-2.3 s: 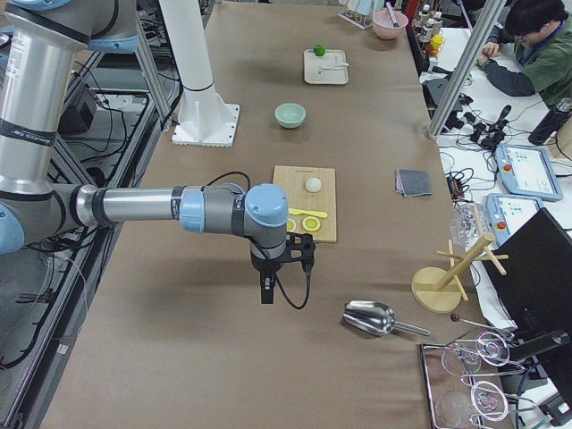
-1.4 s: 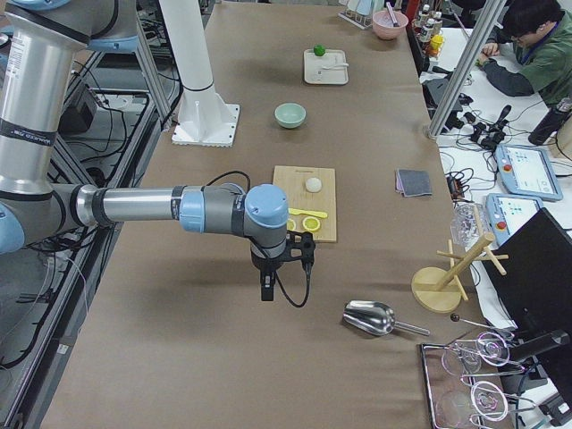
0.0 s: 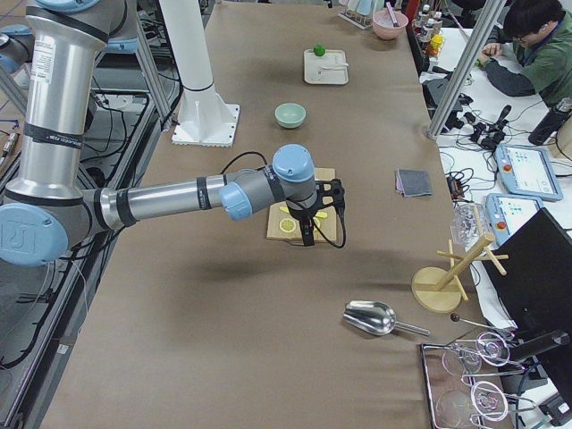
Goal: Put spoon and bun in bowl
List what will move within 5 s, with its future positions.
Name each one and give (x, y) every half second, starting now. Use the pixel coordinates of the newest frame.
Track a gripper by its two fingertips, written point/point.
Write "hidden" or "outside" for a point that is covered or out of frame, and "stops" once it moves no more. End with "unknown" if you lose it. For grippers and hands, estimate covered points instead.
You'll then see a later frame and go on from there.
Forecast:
white spoon: (334, 66) (334, 66) (334, 66) (334, 67) (334, 68) (335, 66) (337, 63) (329, 74) (318, 90) (306, 106) hidden
robot's left gripper: (339, 0)/(331, 8) (339, 26)/(334, 34) (339, 51)/(336, 59) (338, 63)/(336, 71) (338, 67)/(337, 73) (337, 69)/(337, 71) (339, 66)/(339, 67) (330, 76)/(330, 77) (315, 97)/(315, 98) (305, 105)/(306, 106) (304, 98)/(304, 102)
robot's right gripper: (306, 214)/(310, 242) (314, 198)/(313, 222) (317, 188)/(313, 211) (317, 187)/(313, 209) (317, 186)/(313, 208) (317, 185)/(313, 207) (317, 185)/(313, 206) (316, 183)/(312, 205) (316, 181)/(312, 202) (316, 180)/(312, 201) (317, 177)/(314, 198)

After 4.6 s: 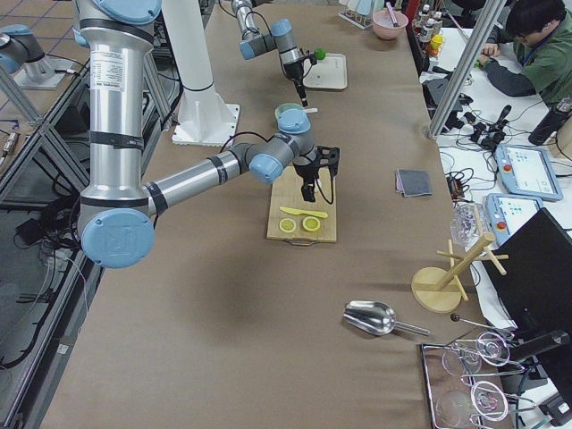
white bun: (313, 184) (313, 184) (313, 184) (313, 184) (314, 178) (316, 170) (315, 158) (304, 137) (293, 117) (285, 103) (286, 109)
robot's left gripper: (305, 105)/(305, 106) (305, 90)/(304, 95) (332, 48)/(327, 55) (340, 25)/(333, 33) stops
robot's right gripper: (316, 179)/(313, 201) (317, 175)/(314, 196) (318, 171)/(315, 189) (314, 171)/(311, 185) (312, 179)/(311, 188) (314, 177)/(313, 181) (315, 150)/(314, 152) (297, 112)/(297, 114) (287, 100)/(287, 101) (285, 93)/(284, 97) (297, 82)/(293, 96)

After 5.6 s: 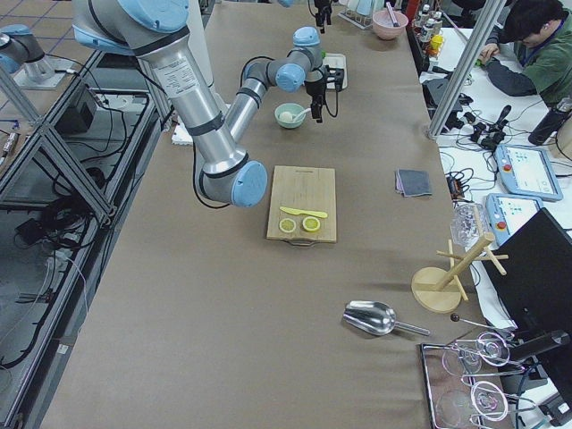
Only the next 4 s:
robot's left gripper: (329, 26)/(323, 34) (323, 8)/(316, 16) outside stops
robot's right gripper: (323, 105)/(319, 122) (336, 136)/(338, 154) (336, 190)/(342, 212) (305, 254)/(305, 284) (288, 270)/(284, 301) (285, 269)/(281, 300) (279, 270)/(273, 301) (273, 273)/(267, 304) (269, 276)/(263, 306)

